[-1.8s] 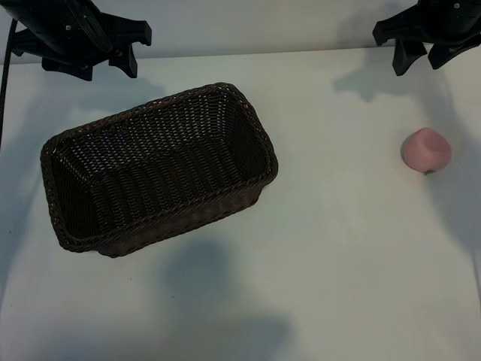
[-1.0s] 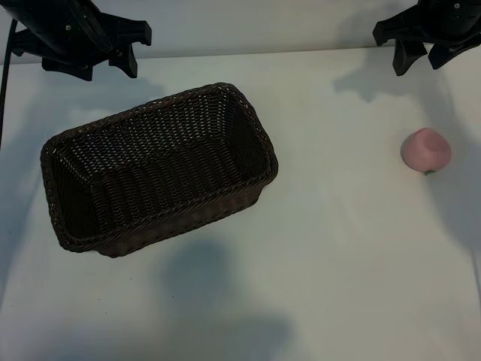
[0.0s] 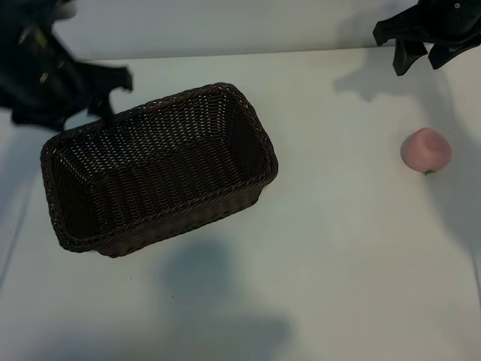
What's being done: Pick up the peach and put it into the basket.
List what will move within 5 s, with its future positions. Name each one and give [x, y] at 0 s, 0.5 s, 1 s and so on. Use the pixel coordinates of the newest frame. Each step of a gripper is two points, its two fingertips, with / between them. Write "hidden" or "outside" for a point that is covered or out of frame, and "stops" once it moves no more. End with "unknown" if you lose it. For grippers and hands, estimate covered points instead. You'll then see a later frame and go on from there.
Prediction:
dark brown wicker basket: [159, 168] [159, 168] [160, 168] [165, 167] [169, 165] [183, 162] [194, 156] [209, 100] [250, 106] [260, 131] [260, 131]
robot's left gripper: [64, 126]/[108, 120] outside/[36, 162] [24, 195]/[65, 178] [56, 218]/[93, 203] [69, 212]/[85, 205] [93, 199]/[104, 195] [103, 182]/[113, 179] [108, 106]/[118, 103] [165, 116]/[174, 114] [177, 141]/[185, 139] [167, 136]/[193, 129]

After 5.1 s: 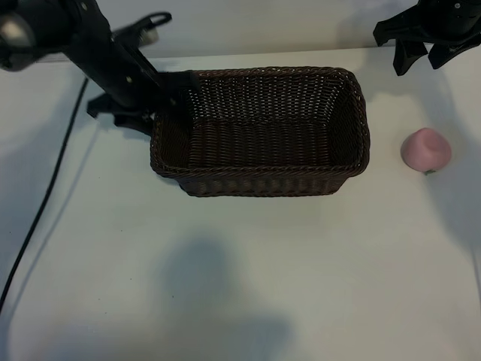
robot's left gripper: [159, 130]/[190, 123] [97, 97]/[136, 95] [57, 109]/[99, 110] [32, 132]/[75, 130] [53, 124]/[94, 120] [65, 118]/[105, 112] [100, 120]/[136, 111] [111, 115]/[145, 106] stops
robot's right gripper: [400, 69]/[431, 63] [400, 69]/[431, 63] [399, 69]/[431, 63] [399, 69]/[431, 63] [396, 69]/[427, 64] [396, 69]/[427, 64] [396, 69]/[427, 64] [398, 69]/[430, 64] [408, 91]/[441, 87] [408, 143]/[438, 139] [424, 149]/[429, 148]

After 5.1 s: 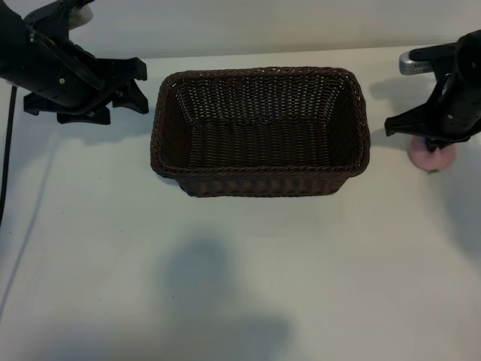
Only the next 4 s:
pink peach: [432, 150] [457, 89] [401, 89] [349, 97] [305, 125] [258, 158] stops
robot's left gripper: [111, 115]/[145, 106] [111, 115]/[145, 106] [112, 112]/[146, 102] [113, 101]/[147, 91] [117, 100]/[151, 88] [117, 94]/[151, 83] stops
robot's right gripper: [430, 146]/[433, 145] [462, 79]/[465, 78] [394, 70]/[396, 70] [350, 88]/[352, 87] [287, 128]/[290, 127] [272, 130]/[299, 121] [305, 100]/[334, 91] [349, 93]/[379, 86] [352, 88]/[382, 81]

